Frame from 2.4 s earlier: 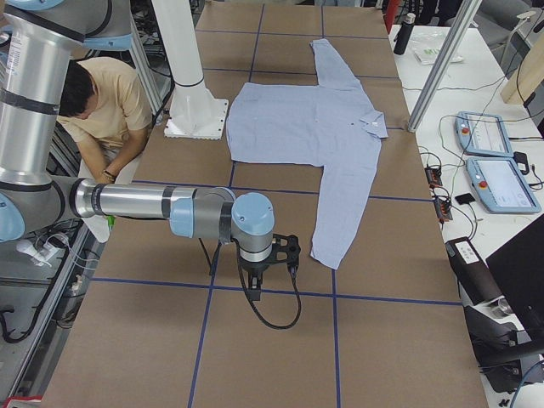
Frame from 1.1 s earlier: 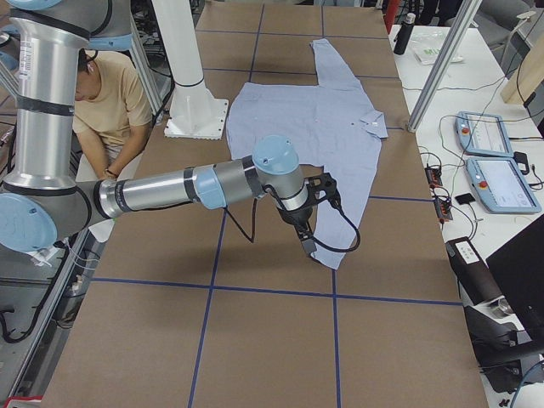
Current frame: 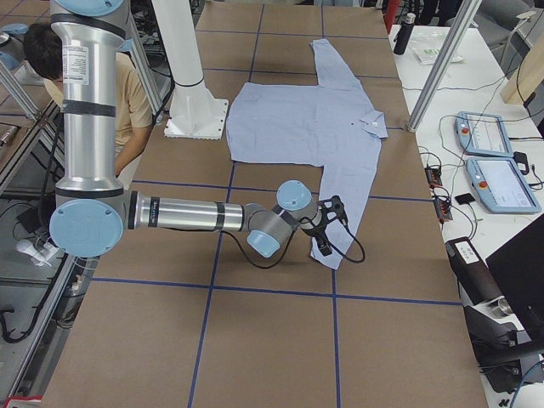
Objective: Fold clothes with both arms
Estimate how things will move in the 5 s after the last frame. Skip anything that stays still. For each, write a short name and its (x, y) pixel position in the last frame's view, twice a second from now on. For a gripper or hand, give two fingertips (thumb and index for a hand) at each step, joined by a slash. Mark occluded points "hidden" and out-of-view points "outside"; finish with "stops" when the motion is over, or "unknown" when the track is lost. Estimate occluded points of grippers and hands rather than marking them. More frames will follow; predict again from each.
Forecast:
light blue shirt: (316, 136) (316, 136) (316, 136) (316, 136) (316, 136) (316, 135) (313, 131) (311, 127) (309, 123) stops
green and yellow reacher tool: hidden hidden (61, 196) (54, 203) (48, 208) (48, 210) (63, 201) (78, 193) (91, 184) (89, 176) (89, 196)
hand on the left: outside outside (15, 216)/(8, 220) (7, 219)/(3, 225) (3, 225)/(1, 231) (9, 221)/(7, 227) (35, 184)/(31, 189) (61, 147)/(55, 150) (82, 116)/(74, 118) (79, 114)/(69, 116) (86, 130)/(77, 132)
hand on the right: outside outside outside outside outside outside outside outside (106, 229)/(110, 237) outside (81, 190)/(74, 194)
robot's right gripper: (321, 227)/(329, 251) (320, 239)/(327, 262) (317, 243)/(324, 265) (316, 248)/(322, 267) (317, 248)/(320, 264) (321, 245)/(321, 247) (332, 212)/(332, 212) (351, 144)/(351, 144) (365, 94)/(365, 94) (367, 76)/(367, 76) (357, 71)/(356, 74)

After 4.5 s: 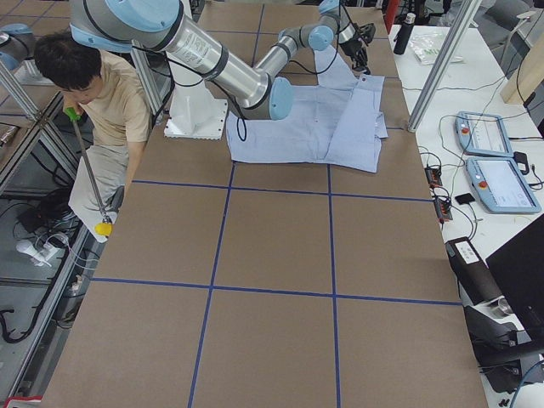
green and yellow reacher tool: (89, 174) (89, 195) (90, 197) (90, 196) (90, 198) (90, 203) (89, 208) hidden hidden hidden hidden
hand on the left: (78, 113)/(69, 115) (86, 129)/(76, 131) (85, 132)/(76, 133) (83, 133)/(74, 134) (82, 134)/(72, 134) outside outside outside outside outside outside
hand on the right: outside (81, 190)/(74, 194) (82, 193)/(78, 199) (83, 197)/(82, 205) (84, 200)/(84, 208) outside outside outside outside outside outside
robot's left gripper: outside outside outside outside (332, 6)/(324, 14) (329, 21)/(324, 28) (322, 31)/(318, 38) (317, 39)/(312, 46) stops
robot's right gripper: (368, 76)/(368, 76) (358, 72)/(356, 75) (354, 55)/(350, 66) (358, 56)/(355, 68) (356, 91)/(356, 107) (346, 141)/(349, 161) (329, 178)/(333, 202) stops

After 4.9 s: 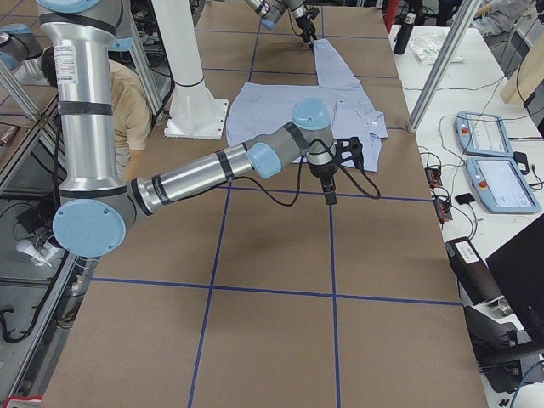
green and yellow reacher tool: hidden hidden hidden hidden (78, 174) (80, 173) (83, 170) (85, 175) (87, 180) (90, 184) (88, 174)
hand on the left: outside outside outside outside outside outside outside outside outside (83, 181)/(74, 187) (77, 171)/(68, 175)
robot's left gripper: (316, 42)/(312, 48) (315, 45)/(314, 48) (317, 42)/(316, 43) (332, 39)/(332, 40) (351, 52)/(350, 52) (351, 81)/(351, 81) (346, 106)/(347, 107) (340, 114)/(343, 121) (339, 109)/(339, 120) (321, 80)/(316, 89) (300, 51)/(294, 58)
robot's right gripper: (329, 179)/(333, 203) (329, 178)/(333, 202) (329, 178)/(333, 203) (329, 179)/(333, 203) (329, 179)/(332, 204) (328, 180)/(332, 205) (328, 180)/(332, 205) (328, 180)/(332, 204) (329, 171)/(332, 195) (313, 133)/(311, 156) (280, 125)/(276, 144)

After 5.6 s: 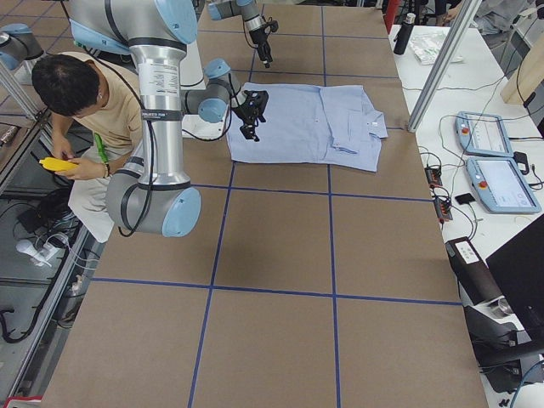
hand on the left: (71, 158)/(60, 161) (51, 149)/(47, 158) (50, 144)/(46, 155) (51, 143)/(47, 153) (51, 143)/(47, 153) (52, 144)/(46, 154) (51, 144)/(46, 154) (51, 144)/(47, 155) (49, 144)/(46, 156) (42, 144)/(37, 156) (52, 148)/(48, 159)
hand on the right: (68, 161)/(56, 172) (68, 150)/(58, 160) (65, 145)/(56, 156) (65, 143)/(55, 154) (64, 143)/(55, 155) (63, 144)/(55, 157) (63, 144)/(55, 157) (62, 144)/(55, 156) (63, 146)/(55, 156) (66, 153)/(59, 162) (66, 147)/(58, 153)
robot's left gripper: (271, 63)/(268, 69) (262, 73)/(260, 79) (257, 80)/(255, 84) (252, 82)/(250, 86) (249, 82)/(248, 87) (249, 83)/(247, 87) (249, 84)/(247, 87) (248, 85)/(247, 88) (248, 86)/(248, 87) (248, 86)/(248, 86) (248, 79)/(248, 80)

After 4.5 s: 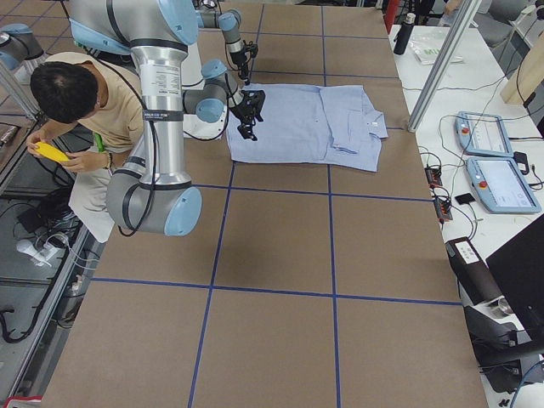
hand on the left: (42, 144)/(37, 156) (52, 147)/(47, 159) (51, 146)/(45, 157) (49, 144)/(42, 154) (46, 137)/(38, 146) (44, 135)/(37, 143) (43, 135)/(35, 143) (43, 135)/(33, 141) (43, 137)/(34, 142) (43, 138)/(34, 143) (52, 142)/(42, 146)
hand on the right: (66, 154)/(59, 162) (66, 148)/(58, 153) (65, 149)/(55, 152) (63, 151)/(53, 152) (65, 151)/(53, 152) (66, 153)/(52, 155) (65, 153)/(50, 157) (63, 152)/(50, 158) (65, 158)/(52, 165) (66, 165)/(54, 172) (64, 169)/(58, 177)
robot's left gripper: (248, 86)/(248, 86) (248, 80)/(248, 80) (245, 76)/(245, 76) (245, 76)/(245, 76) (245, 77)/(245, 77) (246, 77)/(246, 77) (246, 77)/(246, 77) (246, 77)/(246, 77) (246, 77)/(246, 77) (246, 76)/(246, 76) (247, 58)/(246, 58)
robot's right gripper: (261, 123)/(256, 140) (261, 124)/(255, 141) (257, 134)/(252, 151) (252, 147)/(248, 160) (243, 154)/(240, 162) (237, 155)/(234, 163) (234, 158)/(231, 164) (232, 159)/(230, 165) (231, 159)/(230, 162) (238, 147)/(238, 147) (247, 111)/(247, 111)

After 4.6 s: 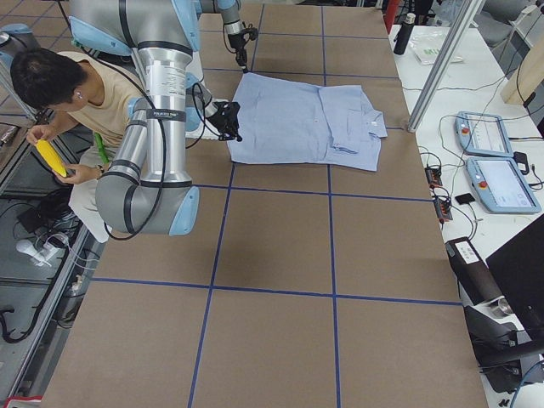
light blue shirt: (303, 122) (299, 121) (295, 119) (292, 118) (292, 118) (292, 118) (292, 118) (293, 118) (295, 118) (302, 118) (309, 117)
green and yellow reacher tool: (82, 160) (85, 163) (88, 165) (90, 167) (87, 168) (86, 166) (87, 162) (91, 156) (92, 155) (95, 160) (98, 165)
hand on the left: (43, 139)/(34, 143) (54, 143)/(44, 147) (64, 147)/(55, 151) (72, 151)/(63, 154) (62, 152)/(51, 155) (66, 151)/(56, 153) (72, 149)/(62, 151) (80, 144)/(69, 147) (80, 140)/(70, 143) (79, 152)/(69, 156) (78, 164)/(69, 169)
hand on the right: (66, 167)/(54, 173) (64, 169)/(58, 178) (61, 172)/(62, 184) (61, 177)/(63, 189) (67, 191)/(68, 201) (60, 175)/(61, 187) (62, 159)/(55, 169) (71, 145)/(57, 151) (71, 140)/(64, 147) (71, 154)/(64, 162) (71, 168)/(64, 178)
robot's left gripper: (246, 74)/(246, 74) (246, 51)/(246, 51) (247, 54)/(247, 54) (249, 58)/(249, 58) (252, 59)/(252, 59) (253, 60)/(253, 60) (253, 60)/(253, 60) (253, 60)/(253, 60) (253, 60)/(253, 60) (251, 55)/(251, 55) (267, 47)/(267, 47)
robot's right gripper: (241, 140)/(241, 140) (245, 104)/(245, 105) (244, 109)/(244, 109) (248, 125)/(243, 137) (240, 141)/(233, 156) (232, 148)/(227, 160) (229, 151)/(224, 162) (227, 151)/(225, 156) (231, 145)/(231, 146) (242, 117)/(242, 117) (256, 105)/(256, 105)

